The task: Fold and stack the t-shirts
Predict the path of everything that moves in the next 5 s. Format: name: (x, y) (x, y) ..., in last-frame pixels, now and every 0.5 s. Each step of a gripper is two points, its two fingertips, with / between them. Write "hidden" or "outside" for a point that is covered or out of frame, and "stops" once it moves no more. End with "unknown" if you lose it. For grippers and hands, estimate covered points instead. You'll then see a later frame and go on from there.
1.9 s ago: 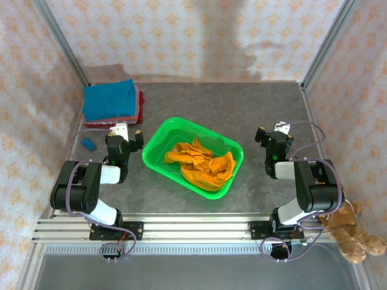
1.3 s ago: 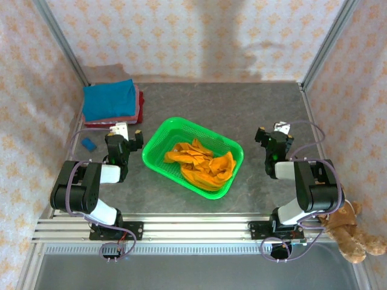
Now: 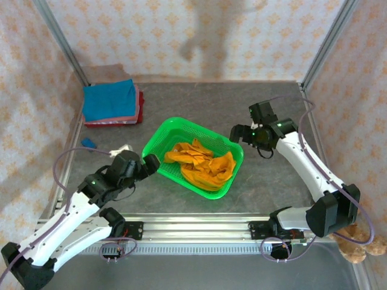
green plastic basket: (193, 158) (203, 150) (218, 138) (230, 127) (230, 127) (241, 125) (268, 120) (283, 118) (288, 117) stops
orange t-shirt: (202, 165) (213, 157) (225, 146) (233, 137) (233, 138) (244, 135) (269, 129) (283, 125) (286, 121) (282, 107) (259, 103)
robot's left gripper: (136, 172)/(155, 161) (169, 178)/(187, 169) (197, 151)/(215, 143) (200, 131)/(218, 122) (171, 125)/(189, 115) (165, 146)/(183, 137) (165, 145)/(183, 136) (166, 146)/(184, 137) (168, 145)/(186, 137) (163, 141)/(182, 133) (145, 138)/(164, 128)
robot's right gripper: (235, 138)/(257, 143) (230, 146)/(251, 151) (233, 147)/(256, 153) (229, 136)/(252, 139) (217, 133)/(237, 134) (232, 134)/(251, 138) (262, 128)/(280, 135) (278, 124)/(295, 131) (283, 126)/(288, 128) (284, 101)/(288, 102) (276, 83)/(279, 84)

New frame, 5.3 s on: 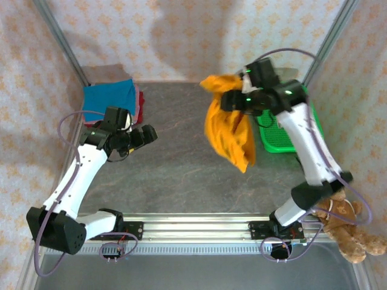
orange t-shirt: (229, 121) (207, 154) (207, 154) (204, 149) (196, 135) (188, 121) (183, 124) (181, 138) (181, 154) (181, 164) (181, 164)
robot's left gripper: (134, 147)/(154, 137) (135, 165)/(155, 156) (158, 160)/(174, 155) (170, 150)/(182, 147) (184, 150)/(184, 150) (169, 117)/(169, 117) (139, 105)/(139, 105) (149, 129)/(149, 129) (169, 157)/(169, 157) (160, 150)/(173, 146) (178, 132)/(187, 132)
robot's right gripper: (225, 105)/(243, 107) (217, 137)/(234, 139) (230, 165)/(244, 167) (237, 168)/(248, 170) (241, 170)/(241, 170) (247, 136)/(247, 136) (255, 123)/(255, 123) (248, 141)/(248, 141) (249, 139)/(249, 139) (251, 152)/(251, 152) (251, 152)/(251, 152)

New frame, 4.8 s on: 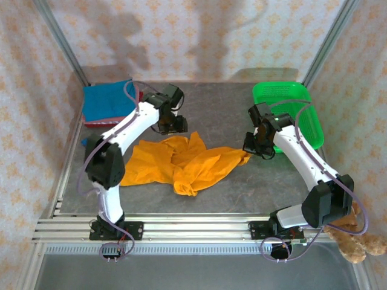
orange t-shirt: (181, 164) (181, 164) (181, 163) (183, 152) (187, 114) (181, 128) (186, 142) (186, 142) (187, 143) (188, 146) (188, 148)
robot's left gripper: (172, 133)/(183, 131) (186, 135)/(195, 135) (190, 135)/(197, 136) (187, 119)/(187, 119) (107, 46)/(107, 46) (119, 132)/(119, 132) (123, 151)/(123, 151) (127, 156)/(127, 156) (128, 157)/(129, 157) (141, 167)/(141, 167) (155, 180)/(167, 179)
robot's right gripper: (251, 152)/(251, 152) (251, 153)/(251, 153) (250, 153)/(250, 153) (249, 146)/(249, 146) (252, 86)/(252, 86) (234, 164)/(245, 165) (234, 176)/(241, 178) (237, 183)/(243, 184) (241, 183)/(242, 183) (258, 164)/(258, 164) (262, 166)/(262, 166)

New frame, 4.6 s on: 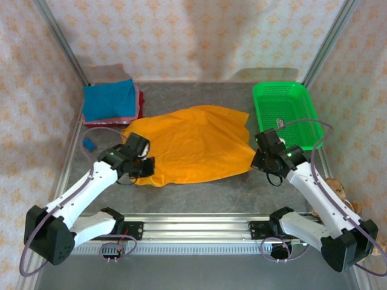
orange t-shirt: (189, 147) (188, 148) (188, 149) (187, 149) (187, 149) (187, 149) (192, 144) (192, 131) (196, 125) (173, 114) (149, 126)
robot's left gripper: (151, 170)/(151, 170) (151, 178)/(163, 178) (153, 183)/(161, 184) (166, 189)/(174, 193) (164, 193)/(170, 197) (163, 196)/(167, 199) (161, 170)/(161, 170) (117, 102)/(117, 102) (92, 63)/(93, 63) (40, 43)/(40, 43) outside
robot's right gripper: (262, 163)/(262, 163) (261, 167)/(261, 167) (259, 166)/(259, 166) (258, 167)/(258, 167) (258, 168)/(258, 168) (258, 168)/(258, 168) (256, 160)/(256, 160) (261, 118)/(261, 118) (279, 82)/(279, 82) (292, 70)/(292, 70) (301, 82)/(301, 82)

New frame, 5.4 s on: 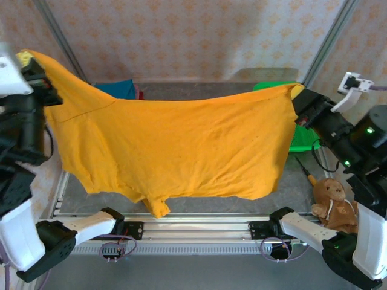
orange t-shirt: (166, 141) (191, 155) (193, 145) stops
robot's left gripper: (29, 53)/(30, 53) (136, 58)/(136, 58) (138, 67)/(157, 75) (118, 95)/(141, 98) (120, 149)/(127, 148) (128, 153)/(132, 152) (121, 157)/(126, 156) (115, 159)/(124, 157) (114, 164)/(125, 161) (116, 176)/(128, 172) (119, 177)/(130, 173)
robot's right gripper: (293, 87)/(293, 87) (259, 98)/(259, 98) (251, 88)/(265, 92) (245, 125)/(260, 129) (236, 157)/(250, 162) (233, 162)/(246, 167) (237, 175)/(251, 181) (239, 175)/(254, 181) (258, 182)/(269, 189) (261, 184)/(268, 189) (261, 185)/(265, 187)

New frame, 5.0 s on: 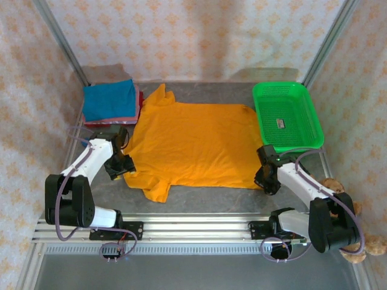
robot's left gripper: (119, 177)/(130, 173) (122, 183)/(134, 179) (119, 183)/(127, 178) (127, 181)/(129, 179) (126, 178)/(127, 178) (123, 177)/(123, 177) (125, 165)/(125, 165) (127, 152)/(127, 152) (127, 151)/(127, 150) (124, 157)/(124, 157) (124, 180)/(125, 180)
robot's right gripper: (261, 185)/(265, 187) (263, 185)/(263, 185) (261, 185)/(261, 185) (261, 186)/(261, 186) (261, 188)/(261, 188) (263, 190)/(263, 190) (261, 179)/(261, 179) (261, 169)/(261, 169) (262, 163)/(262, 163) (262, 171)/(262, 171) (255, 191)/(261, 193)

